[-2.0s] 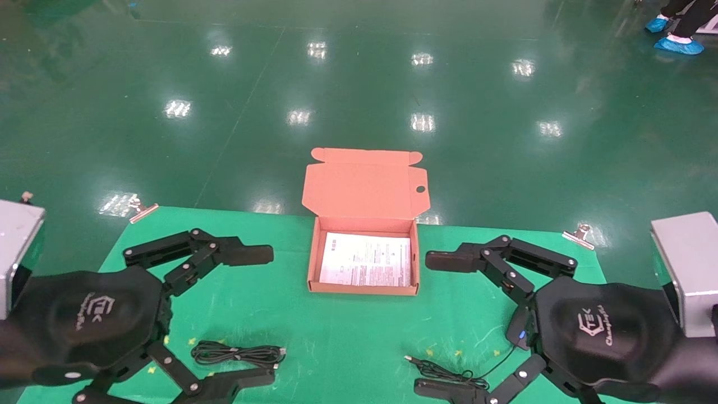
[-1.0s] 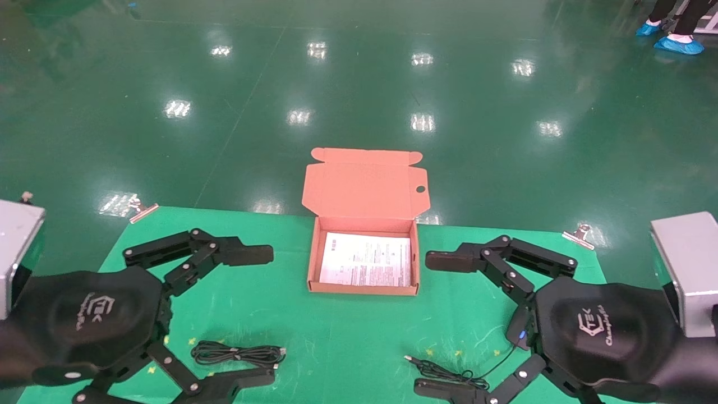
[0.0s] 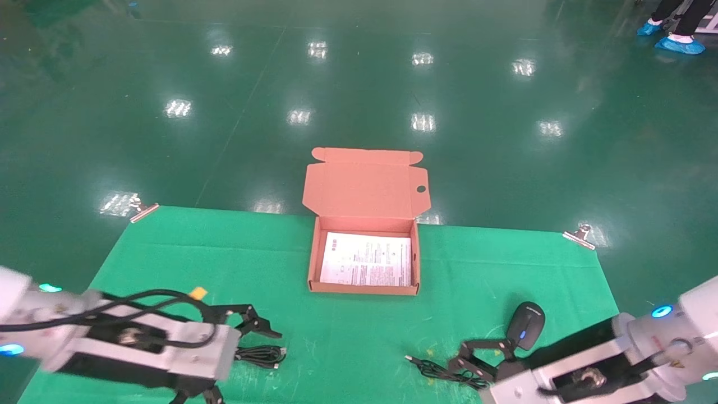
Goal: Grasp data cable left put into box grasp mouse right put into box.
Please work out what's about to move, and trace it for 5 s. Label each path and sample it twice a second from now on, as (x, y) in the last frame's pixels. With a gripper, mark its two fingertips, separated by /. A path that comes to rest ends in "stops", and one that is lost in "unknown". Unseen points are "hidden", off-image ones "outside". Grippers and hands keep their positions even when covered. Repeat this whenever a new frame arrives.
coiled black data cable: (238, 355) (238, 355) (238, 355) (238, 355) (238, 355) (238, 354) (240, 346) (239, 308) (245, 248) (271, 155) (267, 126)
black wired mouse: (525, 325) (525, 325) (525, 325) (525, 325) (525, 325) (525, 325) (525, 323) (527, 311) (507, 266) (420, 164) (393, 162)
robot's left gripper: outside/(275, 355) (244, 399)/(259, 347) (239, 380)/(245, 334) (231, 374)/(234, 332) (232, 374)/(235, 332) (233, 371)/(236, 335) (236, 364)/(237, 343) (239, 346)/(239, 338) (242, 255)/(242, 250) (263, 161)/(262, 154) (264, 131)/(264, 125)
robot's right gripper: outside/(443, 391) outside/(474, 386) outside/(467, 361) (472, 396)/(458, 349) (474, 392)/(461, 348) (471, 389)/(460, 351) (466, 381)/(460, 360) (463, 361)/(461, 354) (476, 242)/(476, 239) (424, 115)/(425, 111) (380, 93)/(380, 89)

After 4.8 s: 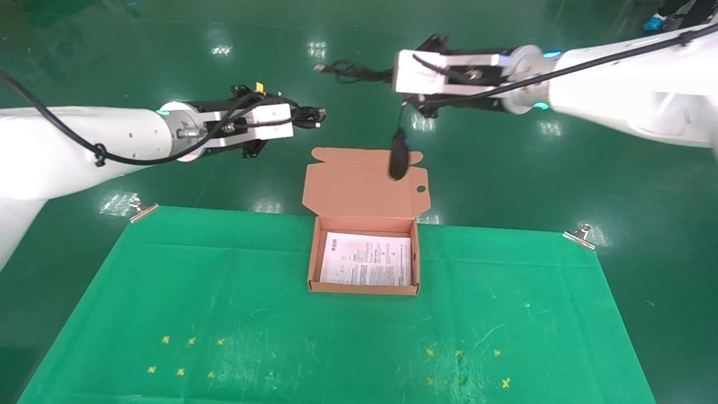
coiled black data cable: (279, 118) (250, 137) (206, 154) (186, 159) (186, 159) (215, 173) (277, 197) (334, 226) (360, 242) (365, 247) (364, 253)
black wired mouse: (398, 155) (386, 173) (367, 194) (347, 241) (348, 267) (357, 271) stops
robot's left gripper: (267, 134)/(266, 128) (247, 142)/(246, 136) (192, 166)/(191, 161) (175, 169)/(174, 164) (174, 170)/(174, 164) (205, 184)/(204, 178) (274, 205)/(273, 200) (331, 229)/(331, 223) (356, 244)/(356, 238) (359, 245)/(359, 238) (339, 204)/(338, 185)
robot's right gripper: (394, 92)/(394, 88) (369, 107)/(369, 103) (350, 157)/(350, 154) (333, 205)/(333, 202) (356, 236)/(357, 233) (367, 240)/(369, 234) (422, 224)/(428, 207) (477, 226)/(490, 192) (495, 233)/(511, 192) (496, 233)/(513, 192) (525, 206)/(538, 159)

